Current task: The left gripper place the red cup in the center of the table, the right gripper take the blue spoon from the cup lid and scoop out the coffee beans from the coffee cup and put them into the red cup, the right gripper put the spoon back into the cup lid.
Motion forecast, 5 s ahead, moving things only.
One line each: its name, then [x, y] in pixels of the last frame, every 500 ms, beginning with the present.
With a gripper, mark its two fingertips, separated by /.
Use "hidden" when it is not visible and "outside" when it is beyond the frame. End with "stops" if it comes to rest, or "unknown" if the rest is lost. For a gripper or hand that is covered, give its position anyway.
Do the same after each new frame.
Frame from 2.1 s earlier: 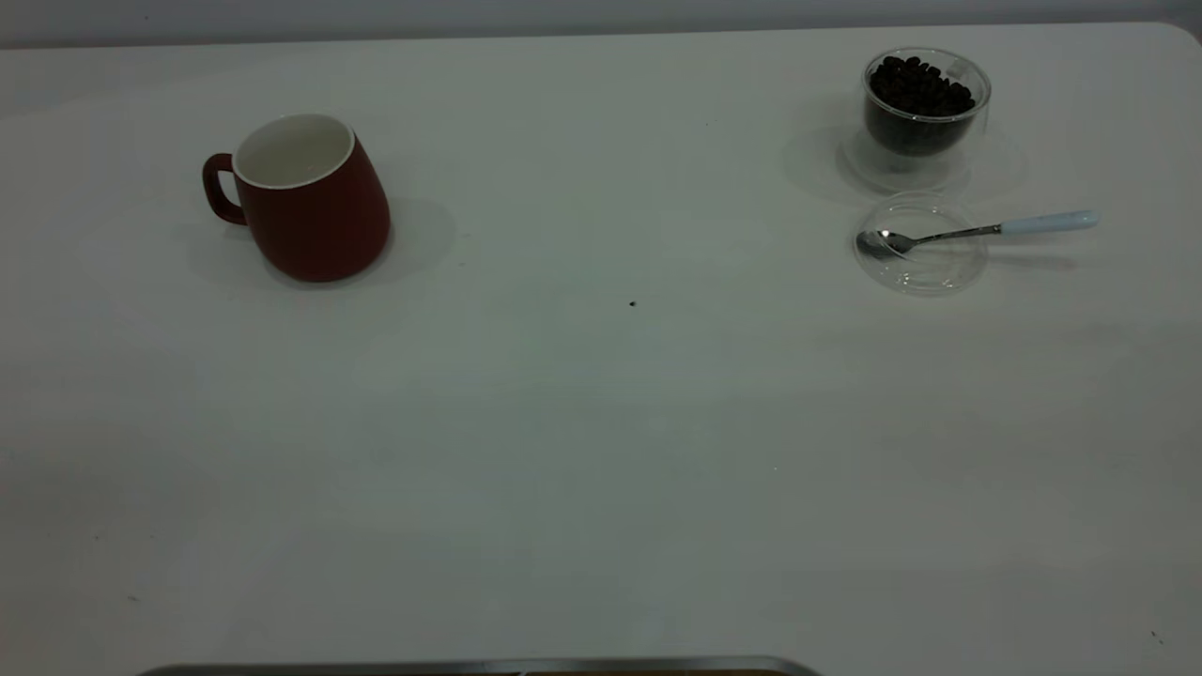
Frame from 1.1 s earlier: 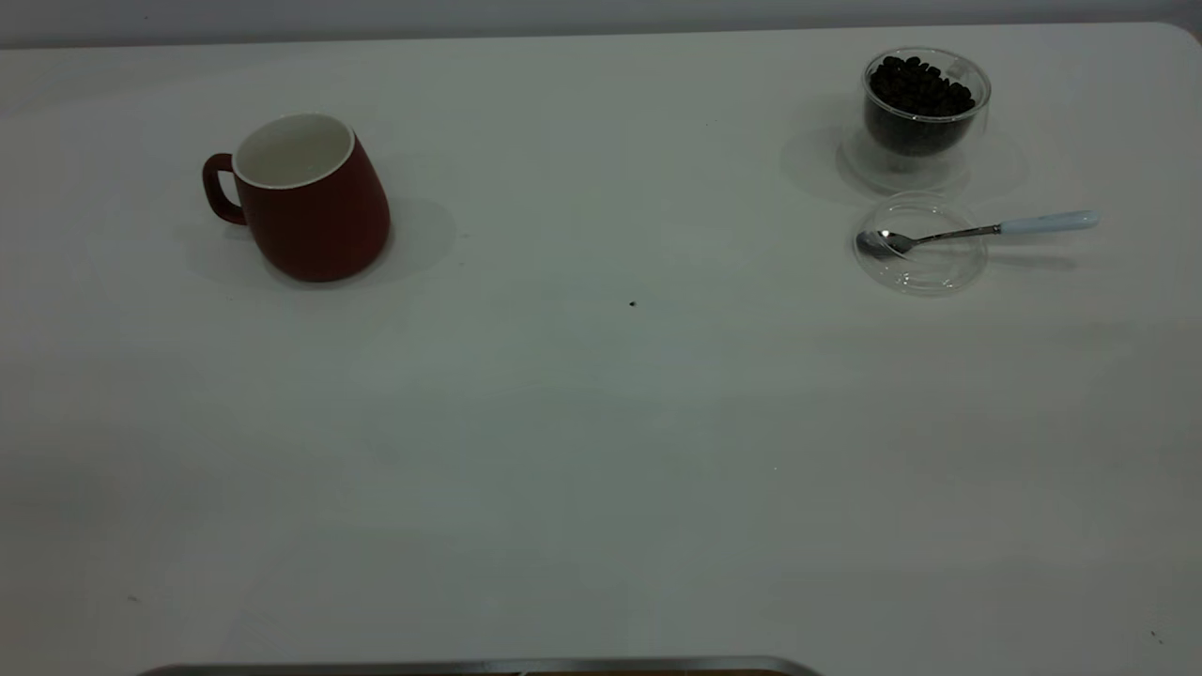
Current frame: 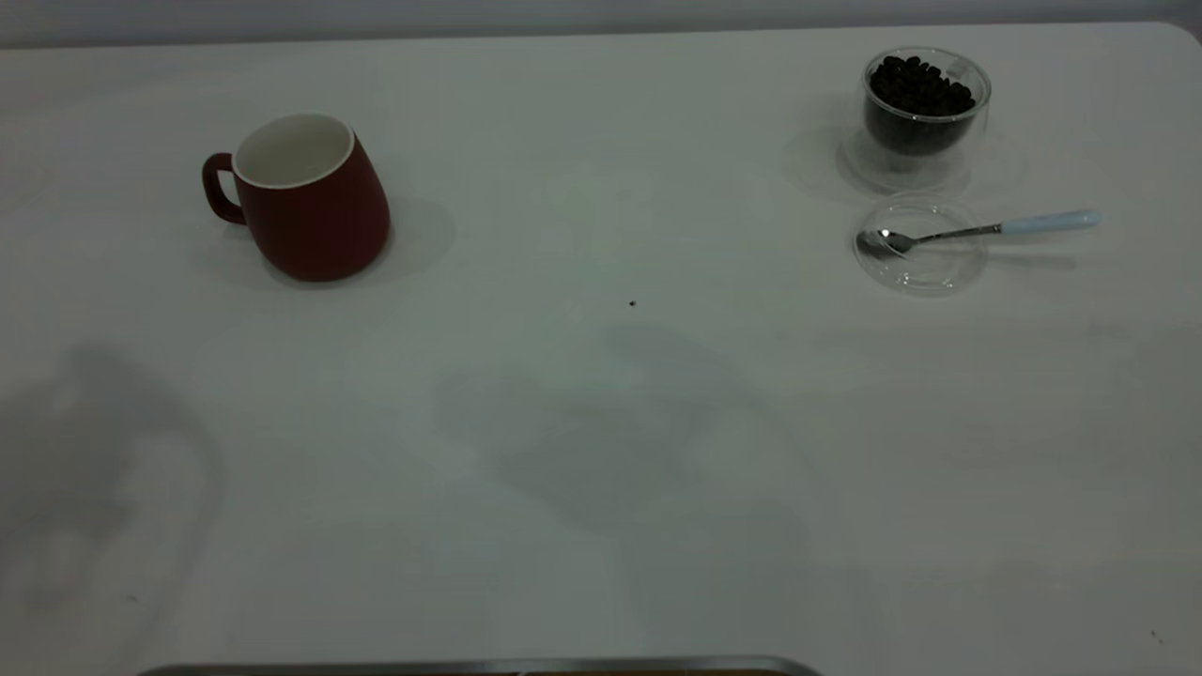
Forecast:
red cup: [304, 197] [304, 197] [304, 197] [304, 197] [368, 204] [494, 216] [558, 221] stops
robot's left gripper: outside outside [168, 74]/[152, 141] [215, 126]/[193, 191] [285, 149]/[263, 214] [439, 159]/[426, 228] [474, 60]/[473, 137] outside outside outside outside

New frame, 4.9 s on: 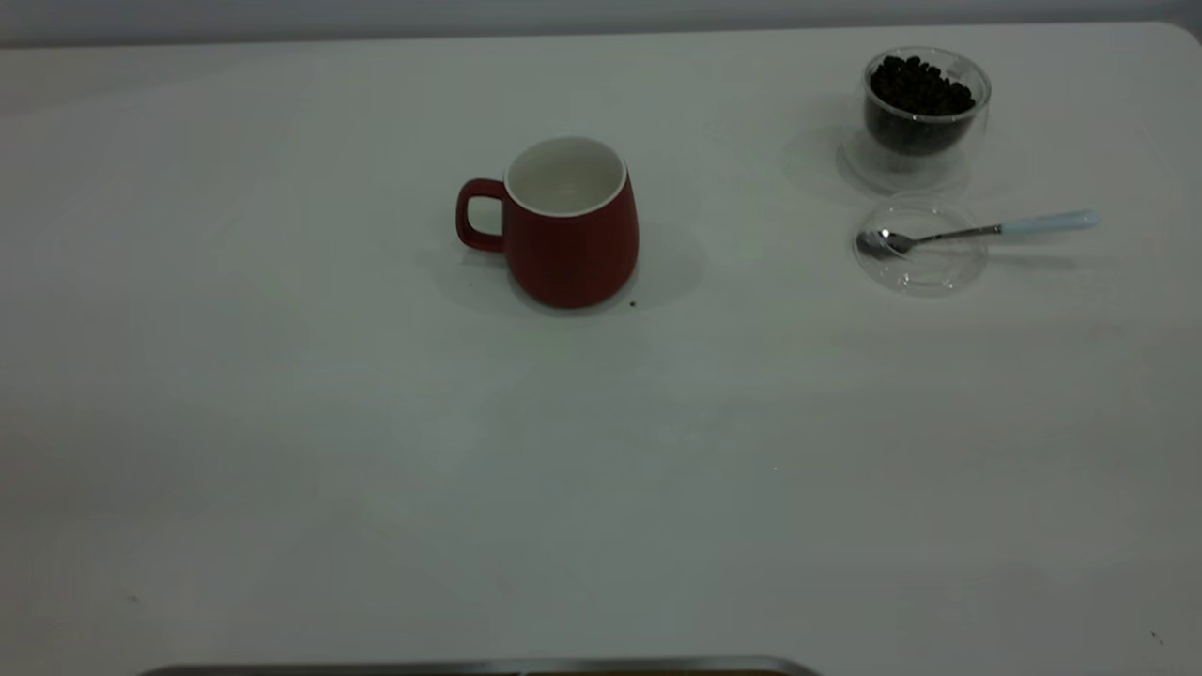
robot's right gripper: outside outside outside outside outside outside outside outside outside outside outside/[1140, 76]

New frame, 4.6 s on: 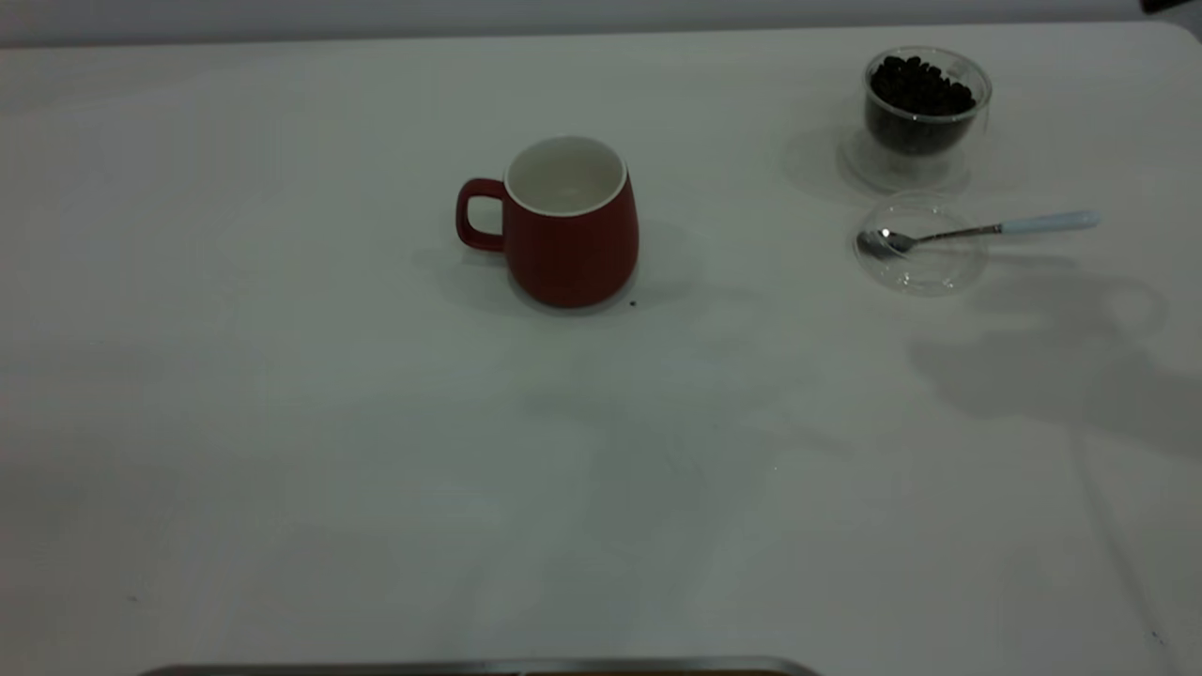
robot's right gripper: outside [1066, 46]/[1113, 123] [1002, 154]/[1040, 225] [1016, 218]/[1063, 276] [1073, 198]/[1117, 255] [1062, 197]/[1100, 252] [1043, 196]/[1077, 247] [1038, 201]/[1071, 248] [1038, 190]/[1070, 235] [1038, 197]/[1057, 226] [1038, 210]/[1043, 220]

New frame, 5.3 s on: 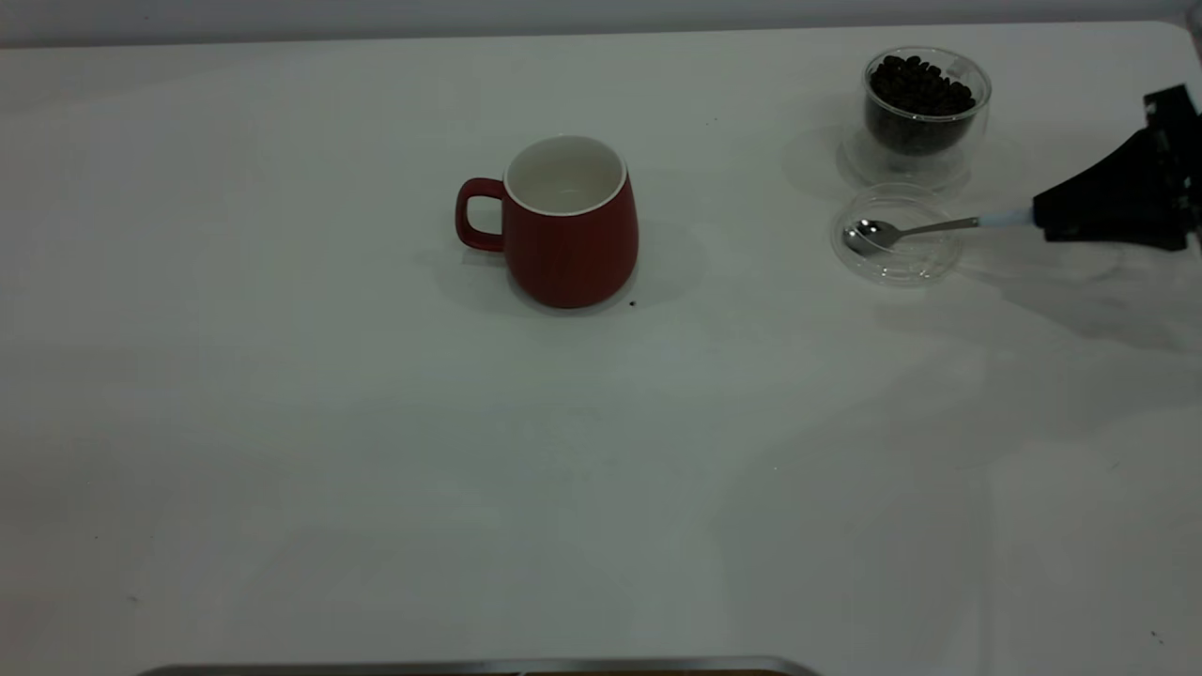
blue-handled spoon: [962, 223] [1003, 165] [1003, 43] [1018, 15] [1025, 24] hidden [1042, 26] [1023, 71] [1000, 91] [997, 87] [1000, 75]
robot's right gripper: [1045, 215]/[1050, 225] [1107, 153]/[1114, 162] outside/[1117, 9] outside/[1106, 8] [1093, 10]/[1101, 21] outside [1119, 16]/[1126, 29] [1099, 79]/[1105, 92] [1063, 84]/[1069, 97] [1055, 87]/[1060, 101] [1077, 71]/[1079, 87]

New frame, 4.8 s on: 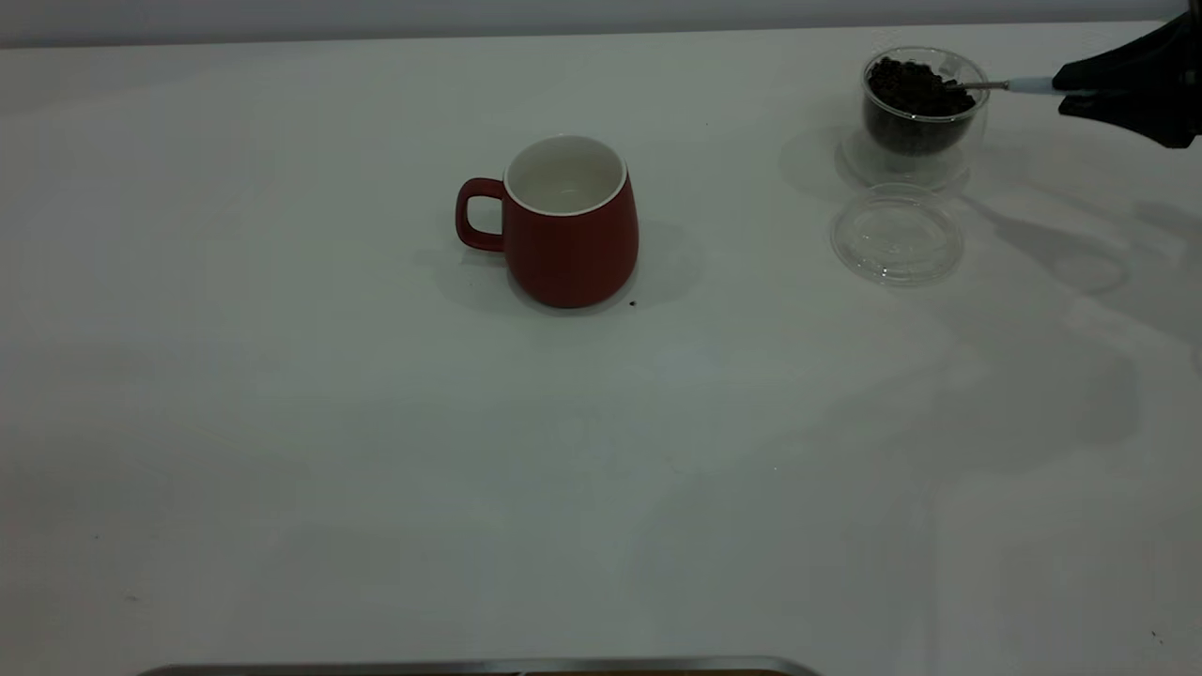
blue-handled spoon: [995, 84] [1011, 56] [1011, 36] [996, 19] [922, 20] [766, 54] [674, 91] [678, 116] [685, 129] [682, 127] [723, 126]
spoonful of coffee beans: [913, 81] [925, 48] [923, 26] [905, 9] [829, 11] [670, 48] [575, 90] [584, 118] [595, 143] [594, 160] hidden
robot's right gripper: [1068, 82]/[1071, 97] [1092, 53]/[1093, 69] [1094, 45]/[1095, 61] [1093, 16]/[1092, 33] [1013, 21]/[1013, 38] [854, 52]/[856, 69] [763, 82]/[767, 98] [759, 114]/[764, 128] [764, 121]/[770, 133] [766, 129]/[773, 132] [765, 98]/[771, 108]

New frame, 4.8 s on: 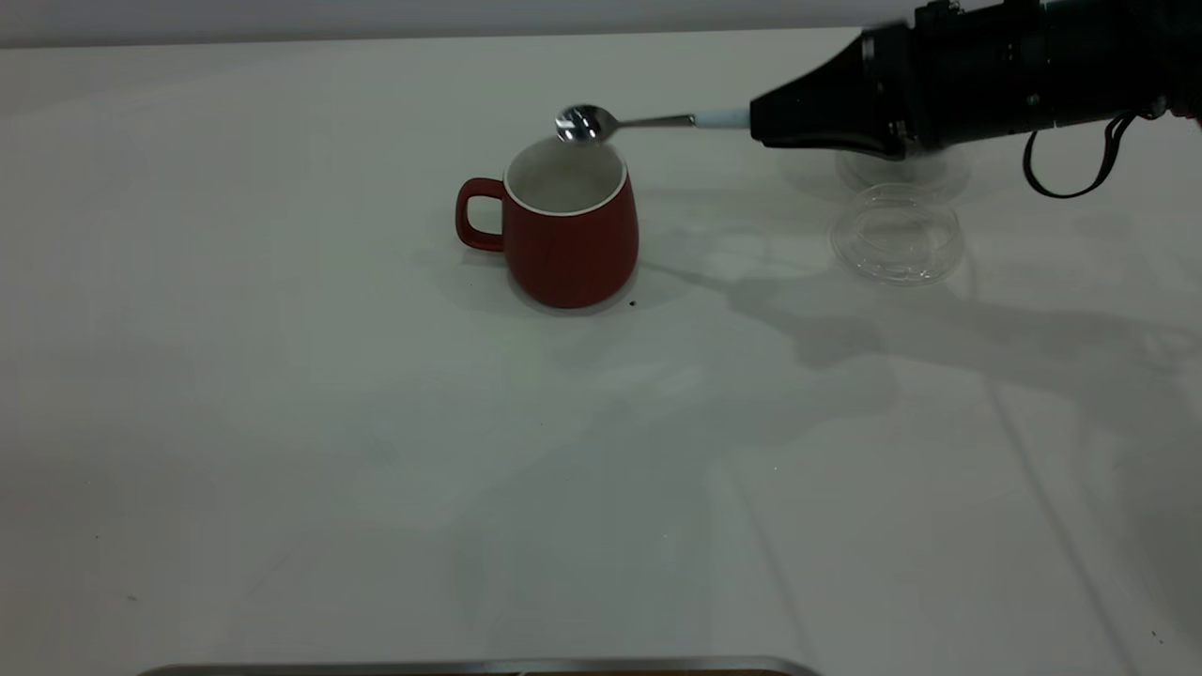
blue-handled spoon: [674, 122] [826, 133] [969, 148] [999, 203] [976, 216] [956, 214] [956, 221] [957, 231] [954, 242] stops
robot's right gripper: [762, 122]/[769, 127] [879, 38]/[885, 53] [1060, 134]/[1065, 152] [1082, 205]/[1088, 220] [1047, 211]/[1052, 226] [1021, 212]/[1025, 226] [1020, 215]/[1024, 231] [1016, 201]/[1031, 253] [1021, 265]/[1054, 333] [1166, 130]/outside outside

